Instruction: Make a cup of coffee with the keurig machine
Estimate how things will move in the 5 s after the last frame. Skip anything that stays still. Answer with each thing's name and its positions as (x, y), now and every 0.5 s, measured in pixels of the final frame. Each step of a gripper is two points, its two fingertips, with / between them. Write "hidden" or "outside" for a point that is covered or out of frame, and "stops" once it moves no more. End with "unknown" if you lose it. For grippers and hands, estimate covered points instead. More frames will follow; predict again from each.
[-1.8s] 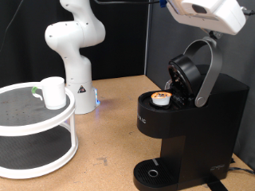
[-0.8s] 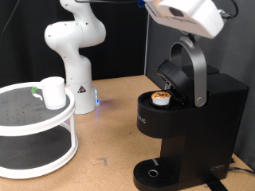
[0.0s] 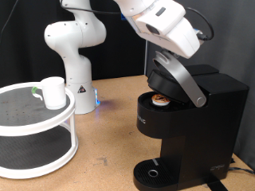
black coffee maker lid with silver handle: (177, 80) (176, 82) (174, 85) (173, 89) (171, 93) stops
white robot gripper: (175, 57)/(171, 56) (173, 59)/(169, 58) (166, 64)/(162, 62) (159, 74)/(156, 72) (153, 84)/(149, 82) (152, 82)/(149, 80) (156, 73)/(153, 71) (156, 65)/(154, 63) (141, 59)/(140, 57) (121, 56)/(120, 53) (99, 51)/(98, 49)

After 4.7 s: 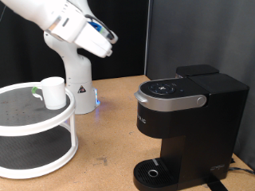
white robot gripper: (111, 55)/(110, 52) (91, 49)/(90, 46) (70, 43)/(70, 41) (53, 41)/(53, 39) (38, 42)/(38, 40) (24, 45)/(25, 43) (26, 60)/(26, 54) (31, 77)/(31, 67) (36, 94)/(36, 80) (39, 99)/(40, 84) (40, 97)/(40, 90)

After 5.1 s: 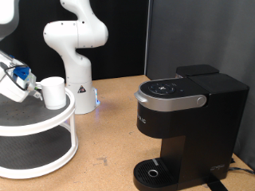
white mug with green-taped handle: (52, 93) (50, 86) (48, 78) (49, 76) (65, 83) (86, 92) (94, 95) (97, 108) (102, 123) (108, 134) (117, 141)
white robot gripper: (39, 97)/(40, 91) (37, 89)/(38, 84) (35, 81)/(36, 77) (37, 78)/(37, 75) (52, 85)/(52, 82) (72, 92)/(72, 89) (80, 95)/(81, 91) (83, 108)/(84, 104) (88, 123)/(90, 119) (94, 134)/(95, 129) (104, 141)/(105, 136)

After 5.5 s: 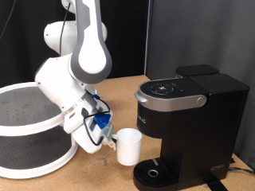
white mug with green-taped handle: (127, 146) (138, 152) (144, 158) (149, 161) stops
white robot gripper: (114, 146)/(116, 142) (125, 152)/(126, 147) (131, 158)/(133, 153) (135, 162)/(137, 157) (133, 163)/(135, 151) (127, 159)/(129, 141) (116, 149)/(119, 129) (114, 140)/(117, 121) (108, 120)/(112, 103) (106, 102)/(110, 87) (105, 83)/(110, 70)

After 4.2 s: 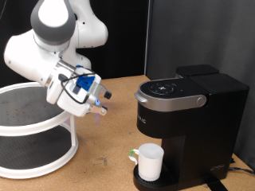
white robot gripper: (106, 113)/(110, 96) (105, 94)/(110, 80) (105, 76)/(110, 64) (104, 58)/(110, 47) (122, 51)/(122, 44) (140, 45)/(134, 41) (163, 37)/(145, 33) (180, 39)/(157, 35) (174, 51)/(150, 46) (179, 53)/(154, 48) (183, 56)/(158, 49)

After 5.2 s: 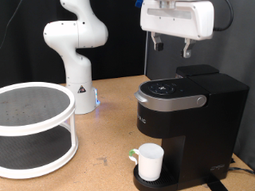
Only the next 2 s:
white robot gripper: (185, 57)/(160, 50) (174, 72)/(159, 68) (164, 87)/(157, 85) (162, 90)/(157, 88) (162, 90)/(158, 89)

